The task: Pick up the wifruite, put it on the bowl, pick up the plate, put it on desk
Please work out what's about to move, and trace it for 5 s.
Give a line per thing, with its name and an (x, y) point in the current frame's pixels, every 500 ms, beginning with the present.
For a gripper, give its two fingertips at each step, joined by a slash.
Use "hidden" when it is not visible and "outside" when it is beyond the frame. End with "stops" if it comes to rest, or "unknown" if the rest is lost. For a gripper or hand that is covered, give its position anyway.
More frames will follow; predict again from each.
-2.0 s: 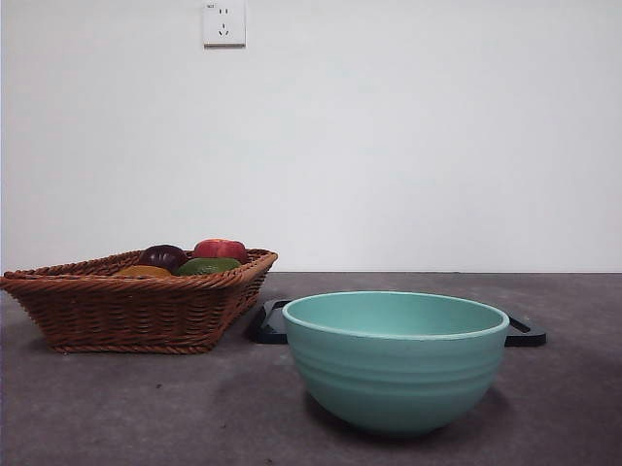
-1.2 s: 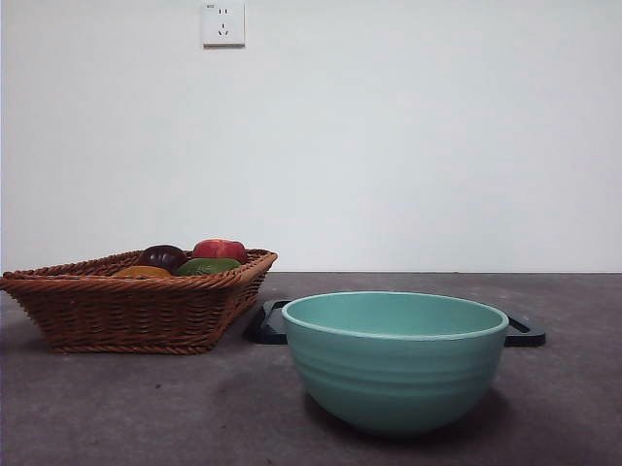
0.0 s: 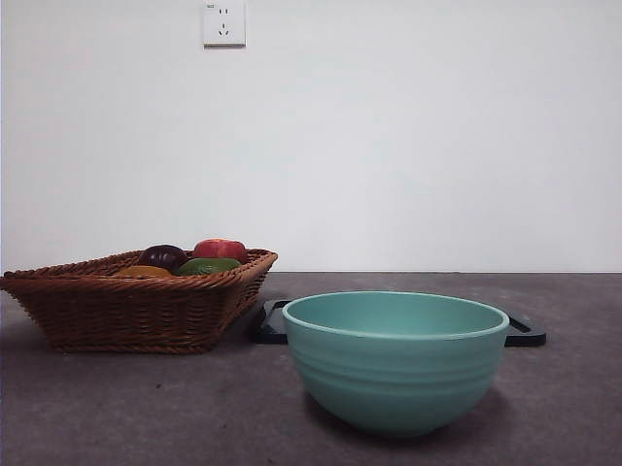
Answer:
brown kiwi fruit: (139, 288) (139, 288) (139, 288) (138, 288) (135, 286) (130, 278) (193, 143) (333, 135) (394, 310) (403, 346) (412, 366)
left gripper: outside outside (57, 136)/(133, 100) (110, 242)/(178, 240) (110, 291)/(172, 289) (110, 279)/(164, 282) (171, 146)/(232, 138) (306, 140)/(385, 125) (366, 301)/(446, 316) (376, 332)/(453, 353) (358, 287)/(439, 297)

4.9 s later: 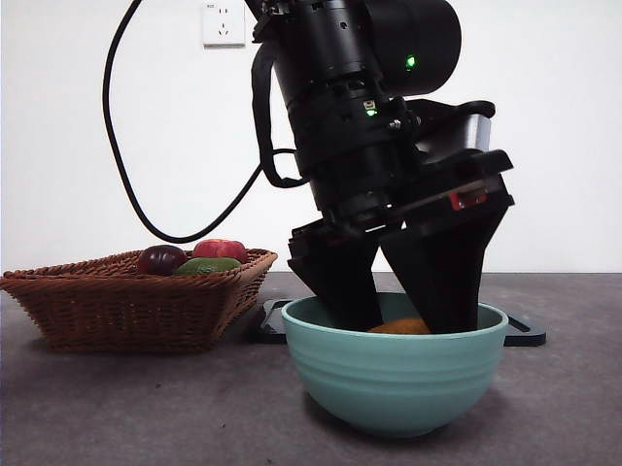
teal ribbed bowl: (396, 362) (396, 362) (396, 362) (396, 362) (396, 362) (396, 360) (376, 295) (370, 268) (380, 295) stops
left gripper: (377, 349)/(462, 373) (284, 54)/(348, 9) (124, 63)/(170, 0) (124, 76)/(161, 0) stops
right gripper: outside outside outside outside (492, 244)/(557, 275) (460, 300)/(489, 308) (429, 260)/(442, 262) (418, 239)/(429, 243) (423, 264)/(436, 266) (442, 131)/(466, 140) outside

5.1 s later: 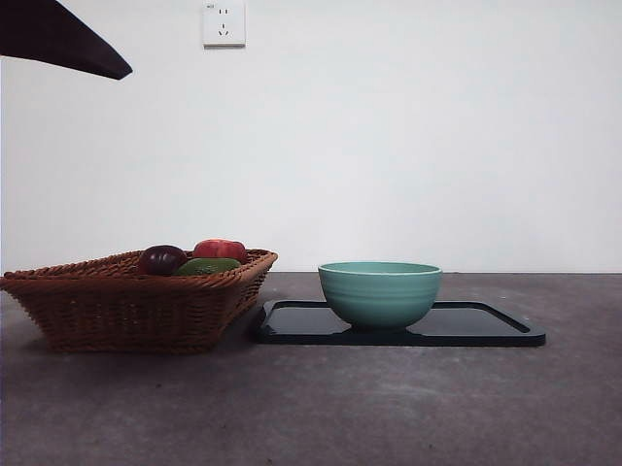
brown kiwi fruit: hidden hidden hidden hidden hidden hidden hidden hidden (391, 228) hidden (152, 58)
left gripper: (128, 75)/(163, 0) (130, 74)/(166, 0) (148, 78)/(187, 3) (305, 115)/(354, 84) (355, 232)/(401, 227) (375, 283)/(419, 279) (376, 296)/(416, 294) (378, 292)/(402, 292) (368, 217)/(403, 219) outside (118, 47)/(170, 39)

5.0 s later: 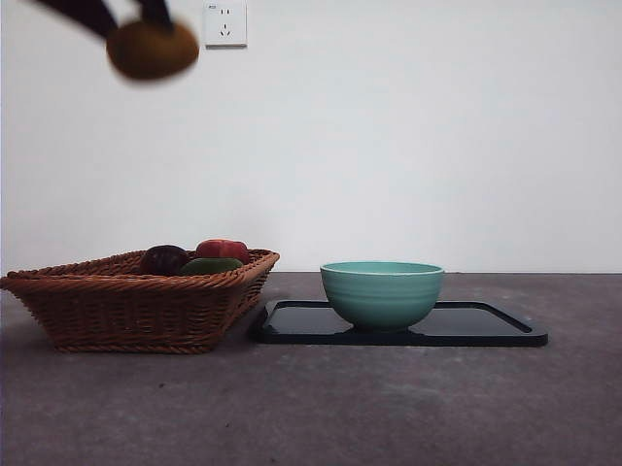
brown kiwi fruit: (153, 49) (138, 251) (138, 281) (143, 283) stops
teal ribbed bowl: (380, 295) (380, 295) (380, 295) (380, 295) (380, 295) (380, 295) (380, 295) (380, 295) (380, 295) (379, 220) (432, 67)
left gripper: (119, 39)/(170, 30) (113, 240)/(157, 241) (111, 280)/(157, 279) (108, 279)/(170, 274) (121, 120)/(176, 68) (44, 10)/(85, 0) (38, 14)/(78, 0) stops
right gripper: outside outside outside outside outside outside (544, 7)/(591, 43) (439, 155)/(490, 170) (418, 260)/(451, 268) (422, 205)/(435, 209) (492, 56)/(505, 61)

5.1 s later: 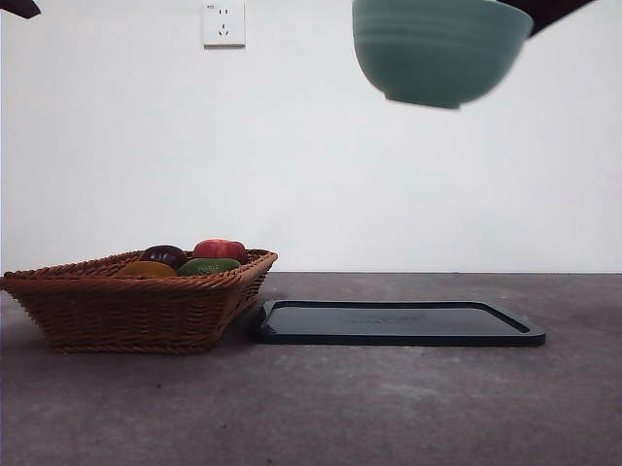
teal ribbed bowl: (439, 47) (417, 291) (389, 356) (389, 361) stops
right gripper: (502, 37)/(515, 42) (467, 262)/(482, 266) (443, 321)/(460, 321) (429, 291)/(477, 292) (455, 0)/(498, 30) outside outside outside outside outside outside

